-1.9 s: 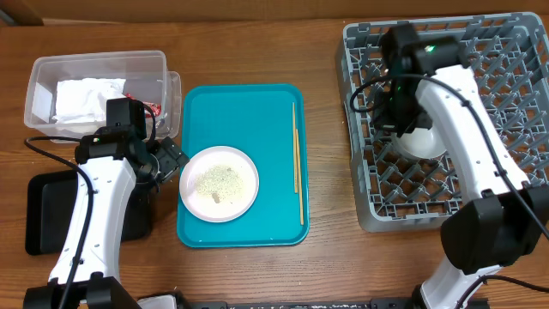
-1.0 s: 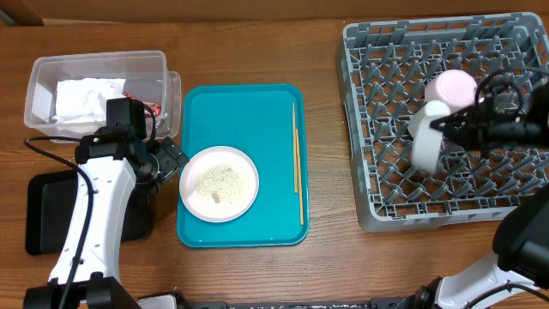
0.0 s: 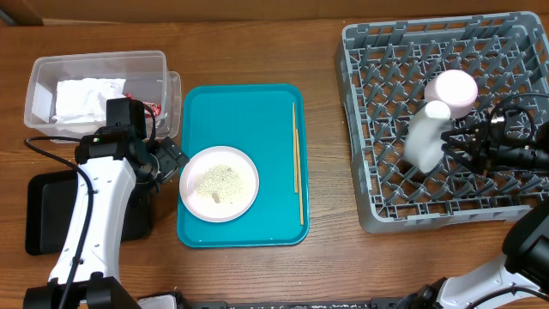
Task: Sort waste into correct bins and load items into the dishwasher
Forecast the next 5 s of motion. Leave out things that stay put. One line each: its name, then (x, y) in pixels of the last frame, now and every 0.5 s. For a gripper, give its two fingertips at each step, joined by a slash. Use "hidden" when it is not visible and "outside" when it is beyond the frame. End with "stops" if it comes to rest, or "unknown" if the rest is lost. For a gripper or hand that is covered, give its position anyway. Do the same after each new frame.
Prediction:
grey-white bowl: (424, 145) (419, 137) (419, 138) (419, 138) (418, 137) (418, 136) (417, 135) (411, 131) (404, 122) (400, 108) (401, 113)
pink bowl: (451, 94) (451, 94) (451, 94) (451, 94) (451, 94) (451, 94) (451, 94) (452, 94) (456, 95) (463, 97) (461, 98)
white cup: (429, 119) (429, 119) (429, 119) (429, 119) (429, 119) (429, 119) (429, 119) (427, 117) (425, 111) stops
robot's right gripper: (441, 137)/(442, 146) (465, 139)/(468, 149) (435, 139)/(435, 139) (438, 165)/(438, 165) (439, 170)/(439, 170) (451, 146)/(451, 147) (437, 154)/(437, 154) (436, 151)/(436, 151) (411, 145)/(411, 146) (402, 150)/(402, 150) (426, 104)/(426, 104)

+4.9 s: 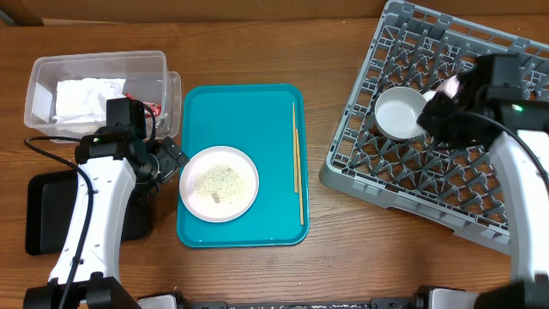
grey-white bowl: (401, 113) (400, 113) hidden hidden hidden (396, 119) (409, 134) (409, 139) (411, 141) (413, 143) (416, 145)
robot's right gripper: (419, 121)/(419, 121) (381, 97)/(396, 102) (357, 107)/(379, 108) (375, 113)/(375, 113) (385, 103)/(385, 103) (387, 104)/(388, 105) (415, 118)/(415, 118) (414, 123)/(414, 124) (423, 128)/(423, 140) (457, 128)/(467, 143) (393, 127)/(404, 132)

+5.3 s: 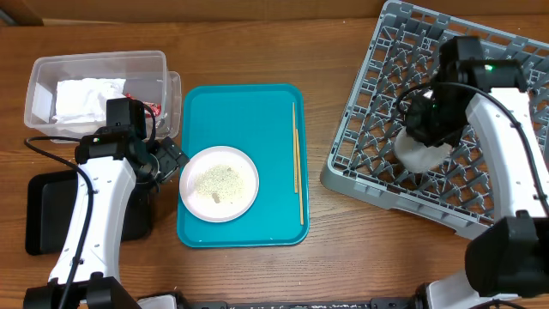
grey-white bowl: (422, 148) (428, 154) (428, 154) (428, 154) (428, 154) (424, 152) (422, 152) (422, 152) (426, 154) (432, 158) (438, 162)
pink bowl: hidden (461, 98) (461, 98) (461, 98) (461, 98) (461, 98) hidden (461, 98) (458, 98) (453, 98) (449, 98)
white cup: (425, 110) (425, 110) (425, 110) (425, 110) (425, 110) (425, 110) (425, 110) (425, 110) (424, 113) (424, 118) (424, 123)
robot's right gripper: (409, 137)/(415, 139) (432, 149)/(433, 150) (428, 135)/(431, 137) (436, 163)/(436, 164) (427, 171)/(434, 175) (423, 170)/(423, 170) (415, 158)/(415, 158) (331, 122)/(359, 130) (333, 135)/(350, 141) (342, 160)/(346, 161) (360, 193)/(366, 194)

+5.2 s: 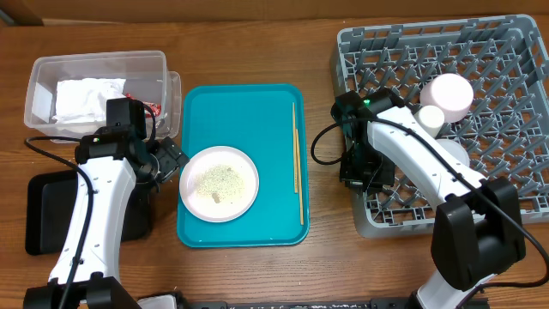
wooden chopstick: (295, 148) (295, 148) (295, 148) (295, 148) (295, 148) (295, 148) (293, 149) (303, 136) (371, 90) (365, 122) (365, 122)
robot's right gripper: (361, 195)/(367, 195) (349, 174)/(365, 176) (308, 111)/(320, 113) (284, 130)/(291, 130) (283, 138)/(293, 139) (287, 145)/(296, 145) (292, 149)/(294, 149) (305, 135)/(305, 135) (371, 88)/(371, 88) (370, 104)/(375, 104) (314, 116)/(326, 116)

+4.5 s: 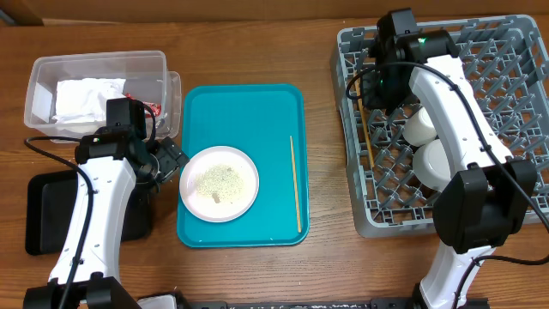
wooden chopstick: (296, 184) (296, 184) (296, 184) (296, 184) (324, 154) (360, 117) (371, 112) (365, 121) stops
robot's left gripper: (146, 193)/(179, 163) (146, 193)/(179, 163) (146, 193)/(179, 163) (146, 193)/(179, 163) (146, 193)/(179, 163) (146, 193)/(179, 163) (146, 193)/(179, 163) (146, 193)/(179, 163) (146, 193)/(179, 163) (143, 195)/(178, 166) (166, 191)/(197, 161)
robot's right gripper: (370, 104)/(375, 104) (314, 116)/(326, 116) (284, 152)/(301, 151) (292, 181)/(302, 180) (303, 184)/(303, 184) (367, 96)/(367, 96) (368, 91)/(380, 90) (362, 92)/(377, 94) (483, 72)/(522, 107) (497, 77)/(534, 114) (497, 77)/(534, 114)

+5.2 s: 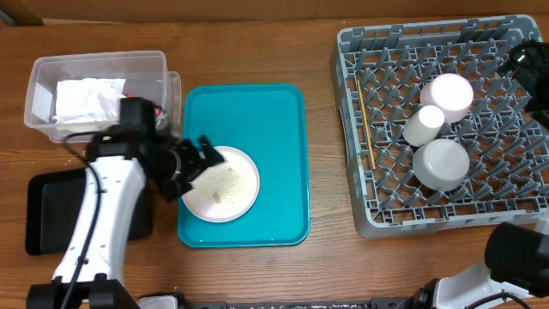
pale pink plate: (220, 184) (220, 184) (220, 185) (220, 189) (220, 194) (186, 183) (142, 184) (115, 191) (109, 192) (111, 188) (106, 183)
rice leftovers: (220, 183) (220, 183) (220, 184) (220, 188) (220, 191) (189, 181) hidden hidden (107, 195) (105, 203) (103, 207)
robot's left gripper: (198, 186)/(229, 161) (262, 199)/(305, 205) (247, 182)/(278, 186) (251, 196)/(267, 199) (255, 203)/(255, 203) (239, 184)/(239, 184) (178, 171)/(178, 171) (154, 163)/(154, 163) (133, 160)/(134, 160) (113, 150)/(113, 150) (85, 151)/(85, 151)

